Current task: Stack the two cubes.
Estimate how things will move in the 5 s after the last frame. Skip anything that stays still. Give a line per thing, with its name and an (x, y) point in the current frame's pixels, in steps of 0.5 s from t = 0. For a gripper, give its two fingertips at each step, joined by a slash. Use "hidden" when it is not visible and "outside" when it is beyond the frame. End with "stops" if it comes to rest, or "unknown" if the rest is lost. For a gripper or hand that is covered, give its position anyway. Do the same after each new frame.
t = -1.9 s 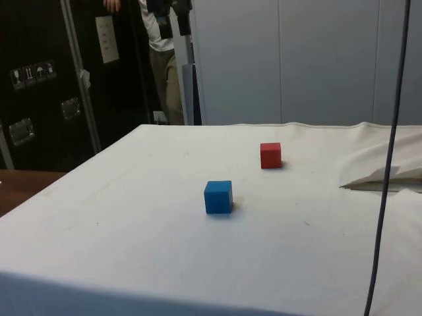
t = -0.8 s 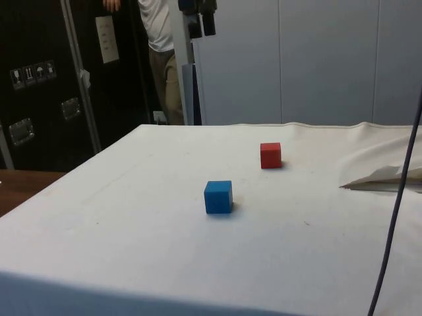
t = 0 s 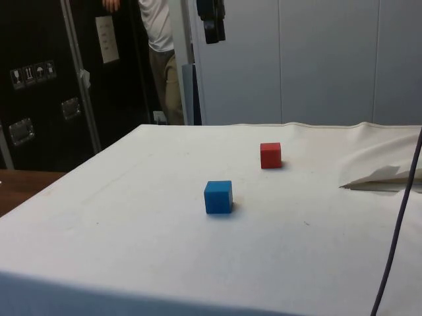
robot gripper: (212, 43)/(220, 40) (226, 50)/(230, 47) (237, 64)/(239, 56) (243, 71)/(244, 62) (249, 79)/(248, 70) (256, 89)/(255, 81) (263, 104)/(260, 97) (266, 112)/(263, 104) (268, 113)/(264, 105) (270, 115)/(266, 106) (269, 121)/(266, 112)

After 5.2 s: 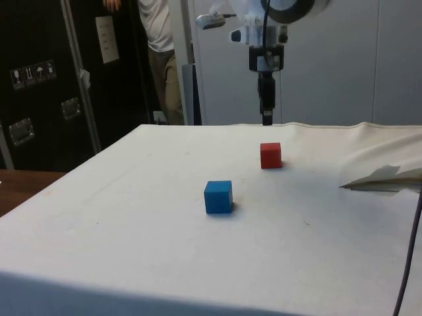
red cube: (270, 155) (270, 155) (270, 155) (270, 155) (270, 155) (270, 155) (270, 156) (267, 154) (256, 142) (246, 127) (238, 125)
robot gripper: (267, 124)/(265, 115) (268, 130)/(266, 120) (270, 136)/(268, 126) (271, 142)/(269, 132) (272, 152)/(270, 141) (270, 161)/(269, 150) (268, 167)/(268, 157) (266, 163)/(266, 156) (255, 149)/(258, 143) (243, 135)/(247, 130) (235, 133)/(240, 128)

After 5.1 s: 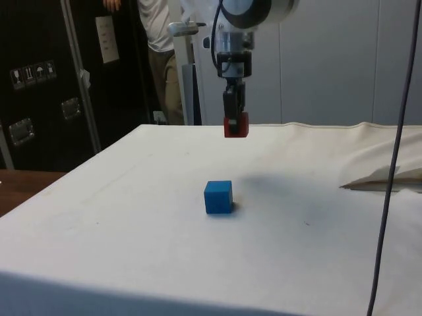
red cube: (236, 125) (228, 128) (221, 133) (216, 140) (210, 147) (209, 153) (210, 159) (211, 166) (211, 173) stops
robot gripper: (233, 133)/(238, 128) (225, 137)/(230, 132) (217, 142)/(224, 136) (212, 149)/(219, 143) (207, 157)/(214, 151) (205, 164)/(213, 157) (206, 170)/(214, 163) (207, 177)/(215, 170) (206, 184)/(215, 176) stops

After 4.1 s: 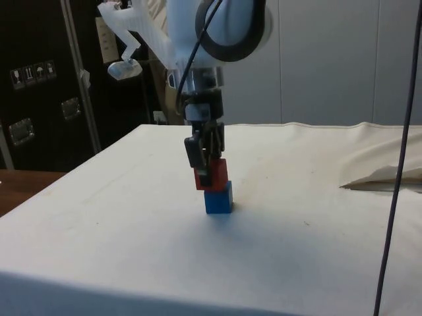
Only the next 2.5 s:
robot gripper: (206, 185)/(215, 177) (207, 185)/(216, 177) (208, 184)/(217, 176) (209, 184)/(218, 176) (202, 173)/(217, 162) (197, 164)/(216, 150)

